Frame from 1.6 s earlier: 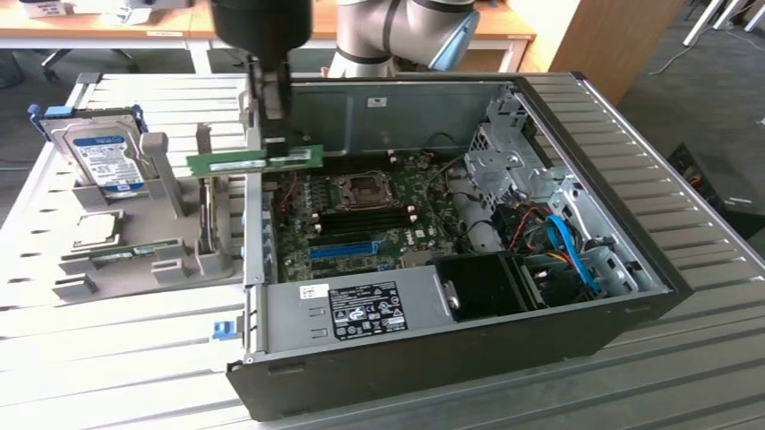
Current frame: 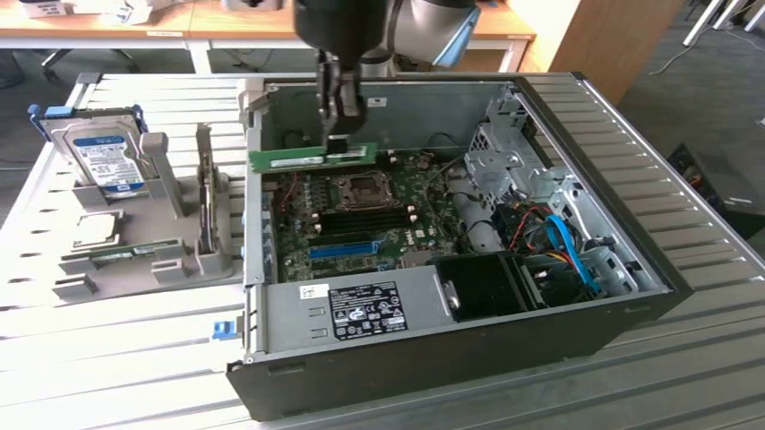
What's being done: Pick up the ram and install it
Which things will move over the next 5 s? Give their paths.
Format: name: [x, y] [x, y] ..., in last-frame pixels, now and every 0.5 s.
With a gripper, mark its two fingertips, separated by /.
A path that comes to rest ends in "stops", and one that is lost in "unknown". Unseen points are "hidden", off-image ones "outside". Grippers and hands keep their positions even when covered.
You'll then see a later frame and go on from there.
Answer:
green RAM stick: [313, 158] [330, 157] [346, 156] [360, 156] [372, 155] [378, 154] [380, 154] [379, 153] [378, 151] stops
black robot gripper: [337, 154]/[337, 149] [354, 153]/[354, 149] [371, 153]/[371, 148] [384, 152]/[384, 147] [395, 152]/[395, 147] [401, 151]/[401, 146] [403, 150]/[403, 145] [403, 148]/[403, 143] [402, 146]/[402, 142] stops

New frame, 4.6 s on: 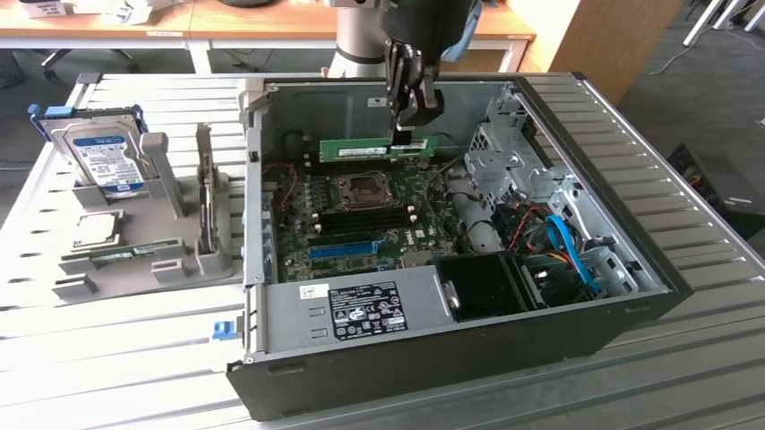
green RAM stick: [378, 149] [377, 145] [376, 141] [374, 136] [372, 132] [371, 131] [371, 132] [371, 138] [370, 142] [370, 145] [370, 148]
black robot gripper: [402, 145]/[402, 140] [400, 141]/[400, 136] [398, 136]/[398, 131] [397, 131]/[397, 127] [395, 127]/[395, 124] [394, 127]/[394, 123] [394, 128]/[394, 124] [394, 133]/[394, 128] [393, 137]/[393, 132] [392, 140]/[392, 135] [391, 143]/[391, 138]

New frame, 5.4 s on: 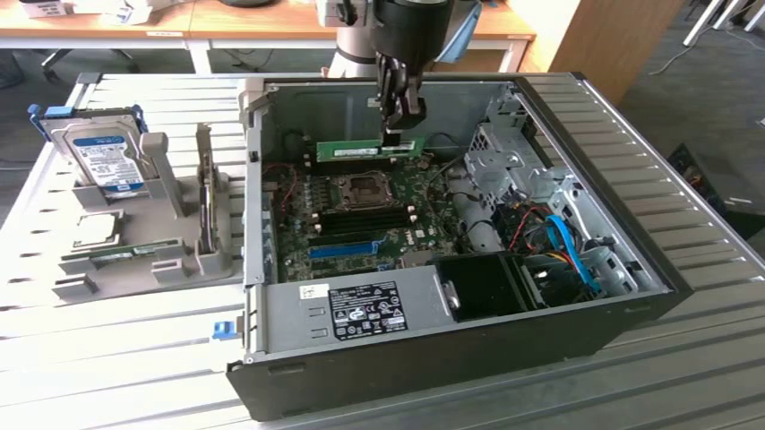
green RAM stick: [369, 150] [369, 150] [369, 151] [369, 152] [369, 156] [369, 160] [369, 165] [368, 170] [368, 175] [368, 179] [367, 184]
black robot gripper: [391, 146]/[391, 141] [391, 147]/[391, 142] [391, 147]/[391, 143] [391, 148]/[391, 143] [391, 152]/[391, 147] [390, 156]/[390, 152] [389, 162]/[389, 157] [388, 167]/[388, 162] [387, 171]/[387, 166] [387, 176]/[387, 171] [386, 181]/[386, 176]

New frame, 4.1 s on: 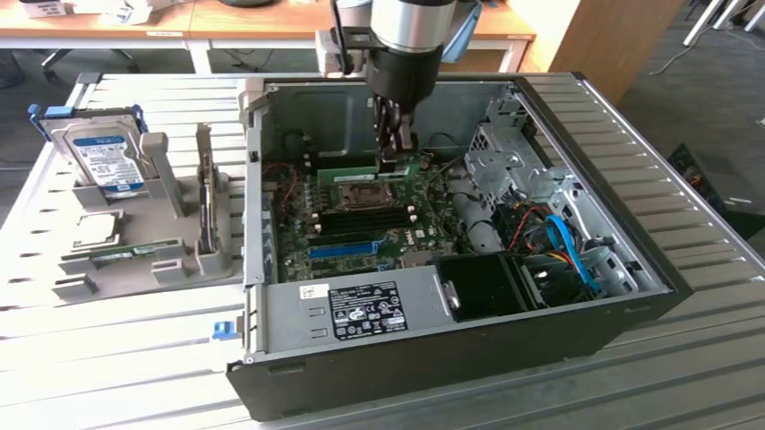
green RAM stick: [368, 176] [367, 180] [367, 184] [366, 188] [366, 192] [366, 196] [366, 201] [366, 204] stops
black robot gripper: [387, 172]/[387, 167] [387, 177]/[387, 172] [386, 182]/[386, 177] [385, 186]/[385, 181] [384, 190]/[384, 186] [384, 195]/[384, 190] [383, 199]/[383, 194] [382, 202]/[382, 197] stops

